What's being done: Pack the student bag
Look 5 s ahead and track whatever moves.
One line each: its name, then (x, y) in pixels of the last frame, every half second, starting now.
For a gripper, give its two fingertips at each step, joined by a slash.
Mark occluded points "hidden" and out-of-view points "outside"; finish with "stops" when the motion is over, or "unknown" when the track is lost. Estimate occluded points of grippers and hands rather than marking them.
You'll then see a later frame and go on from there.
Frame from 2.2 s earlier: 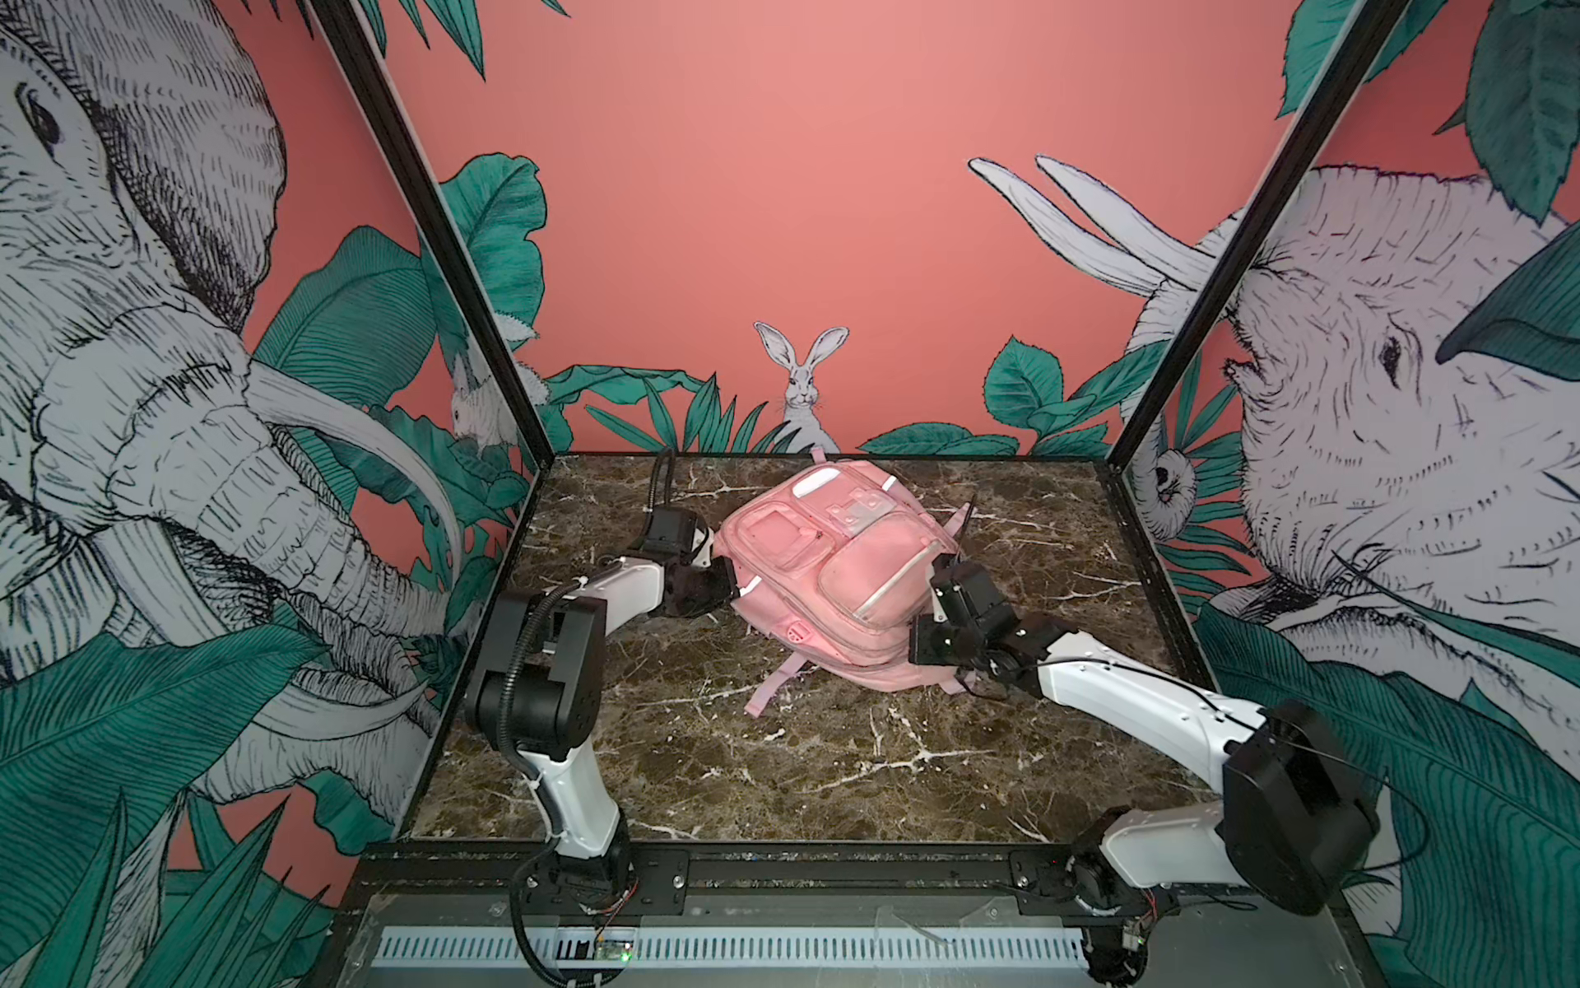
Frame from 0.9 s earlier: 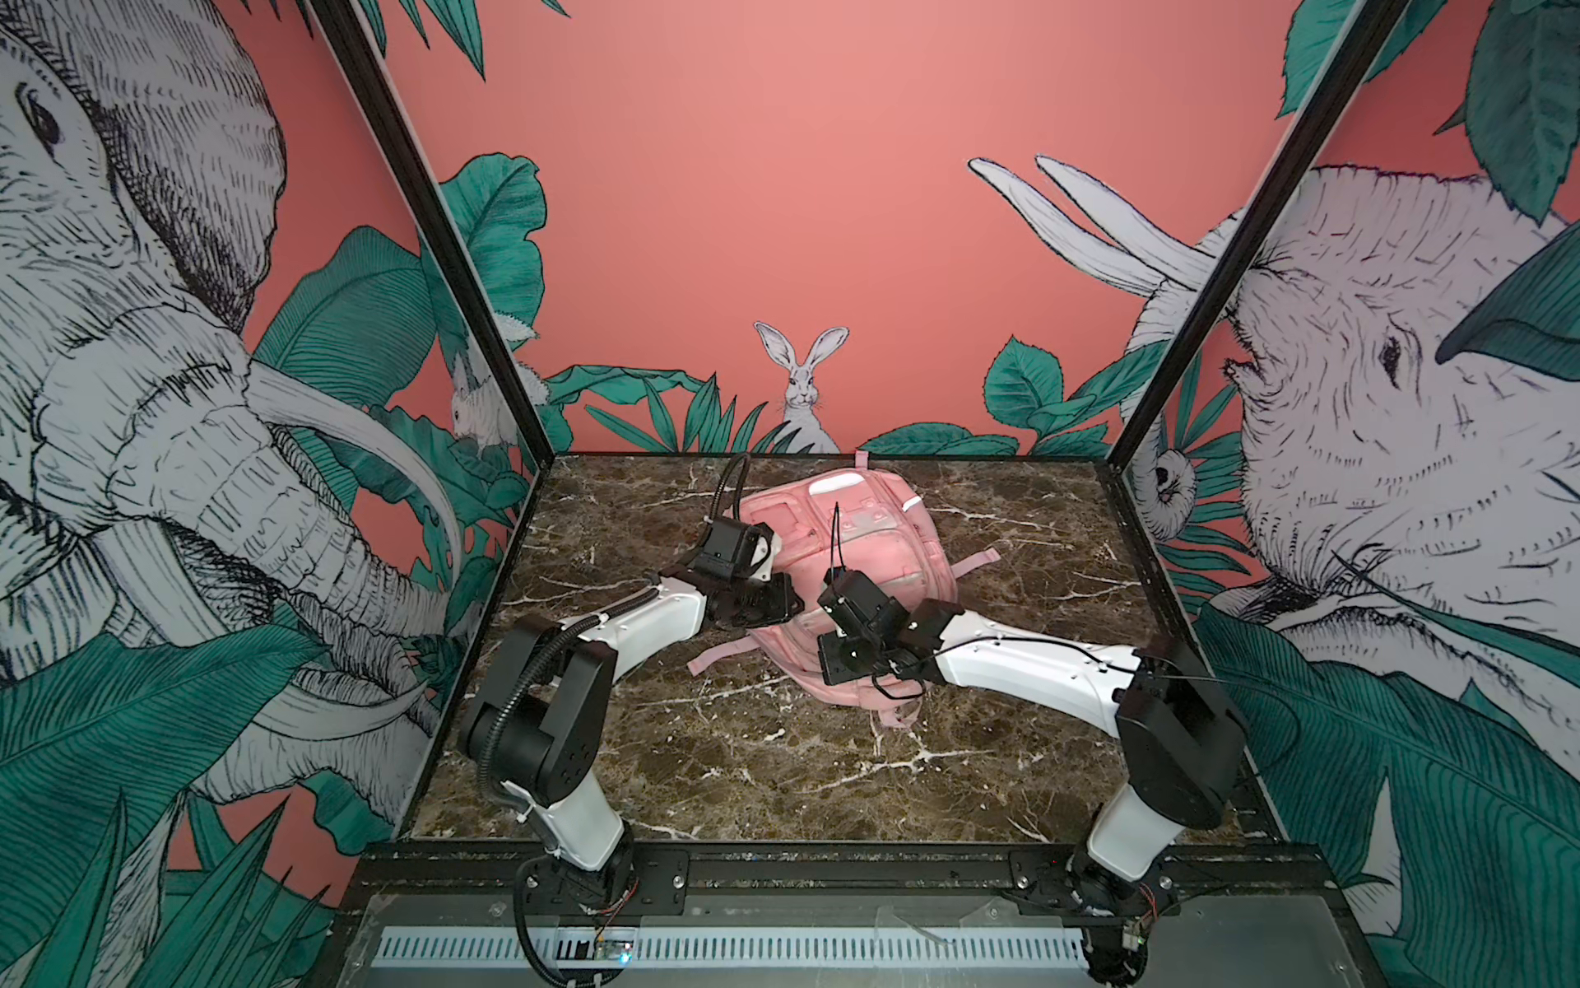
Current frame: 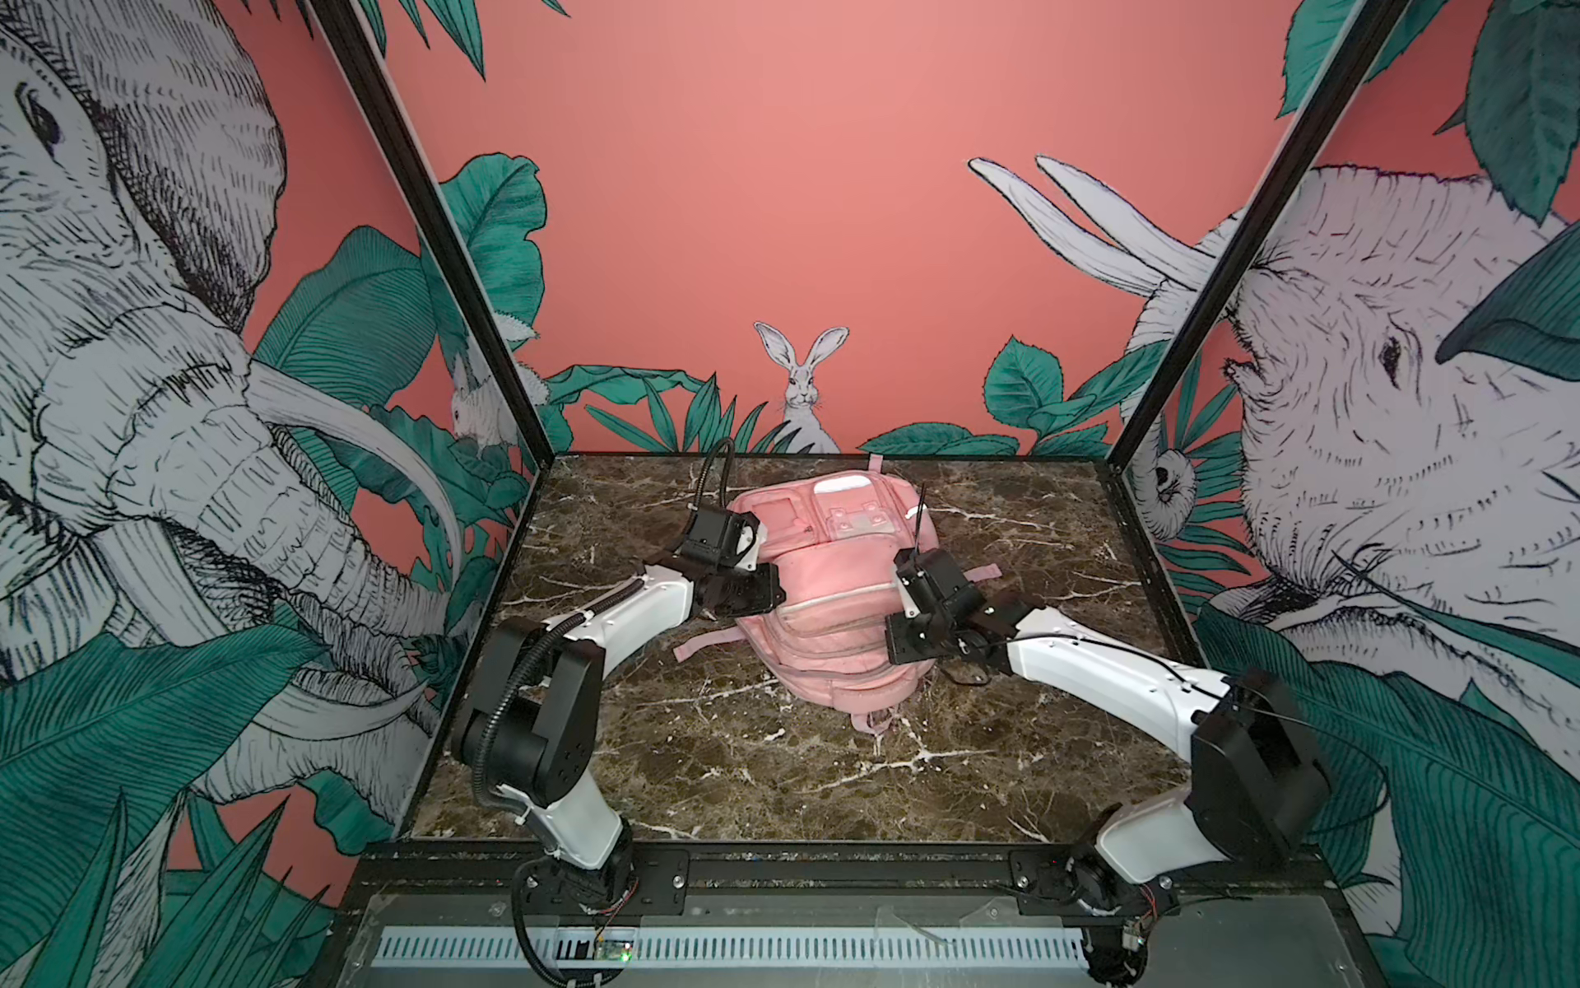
left gripper: (783, 603)/(780, 583) (773, 593)/(773, 573) (762, 586)/(764, 566) (765, 608)/(763, 588) (782, 619)/(780, 600) (793, 618)/(792, 598) (799, 629)/(799, 610) (792, 634)/(792, 616) (771, 627)/(769, 609) (765, 617)/(759, 600) (770, 614)/(763, 597)
right gripper: (889, 655)/(886, 625) (864, 662)/(859, 632) (834, 667)/(827, 636) (818, 669)/(810, 637) (815, 669)/(807, 637) (815, 669)/(807, 637) (815, 669)/(807, 637) (816, 672)/(809, 642) (835, 676)/(828, 646) (864, 661)/(858, 631) (876, 644)/(872, 614)

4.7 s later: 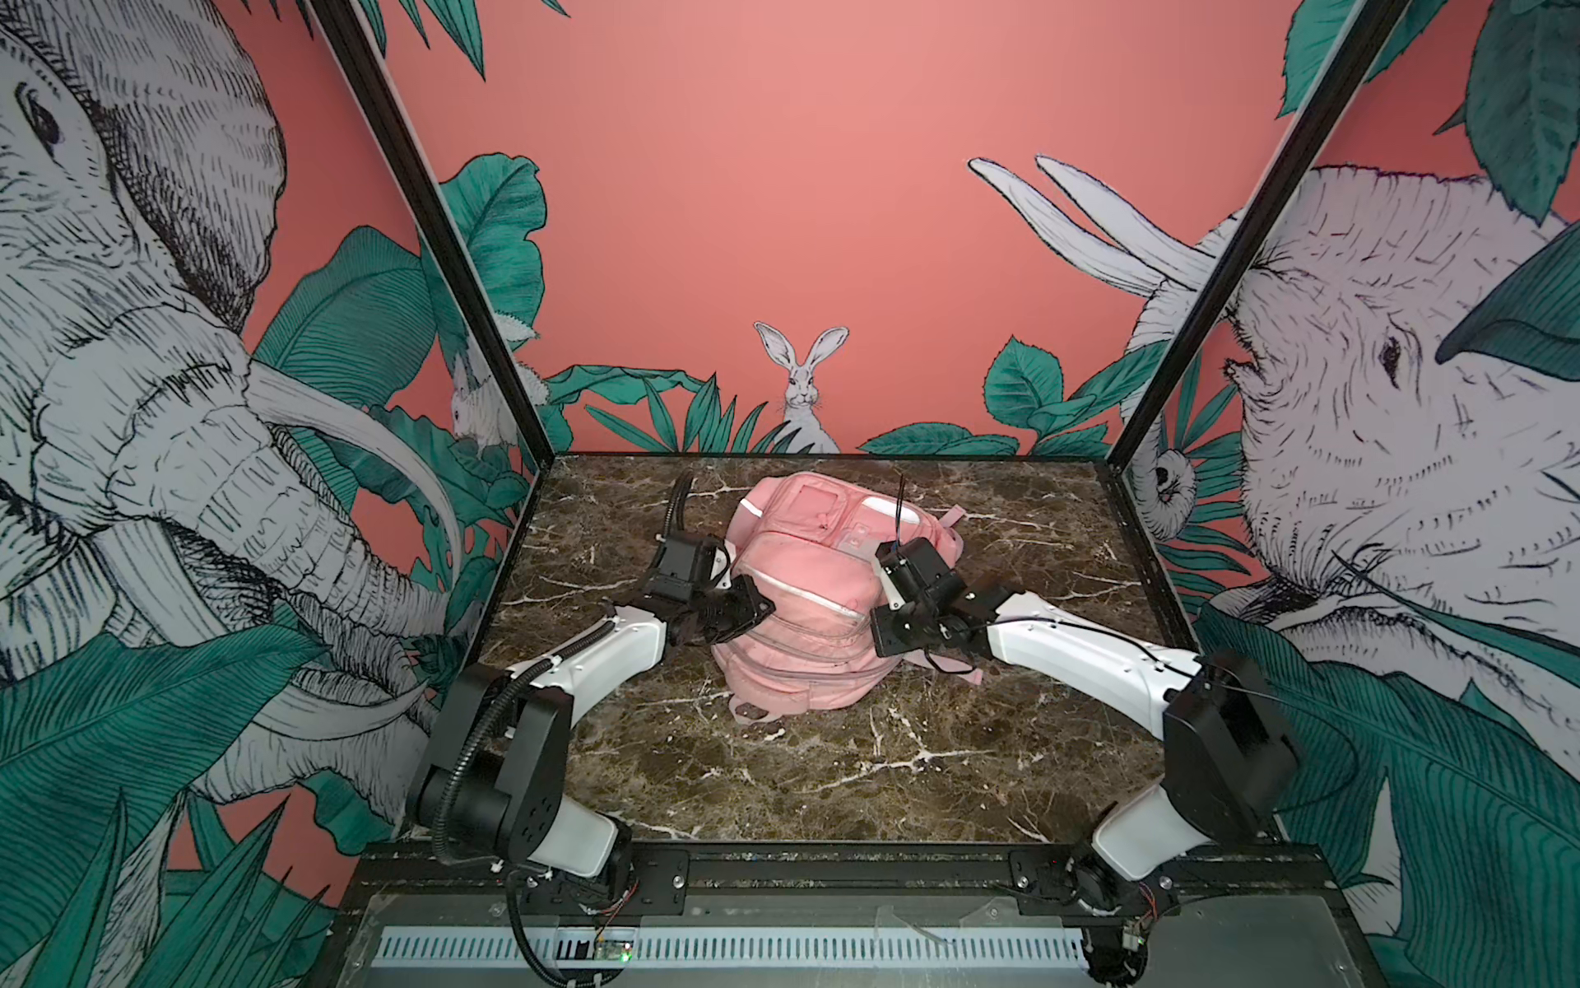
left gripper: (770, 613)/(763, 595) (771, 617)/(764, 599) (784, 628)/(780, 610) (812, 645)/(811, 627) (835, 653)/(835, 635) (821, 631)/(821, 609) (782, 611)/(782, 585) (707, 611)/(704, 581) (690, 621)/(688, 592) stops
right gripper: (876, 647)/(872, 617) (879, 640)/(874, 611) (888, 628)/(885, 601) (897, 615)/(895, 588) (905, 608)/(902, 581) (914, 604)/(912, 576) (937, 601)/(935, 574) (981, 608)/(982, 579) (986, 618)/(988, 590) (990, 624)/(991, 597) (1005, 620)/(1005, 596)

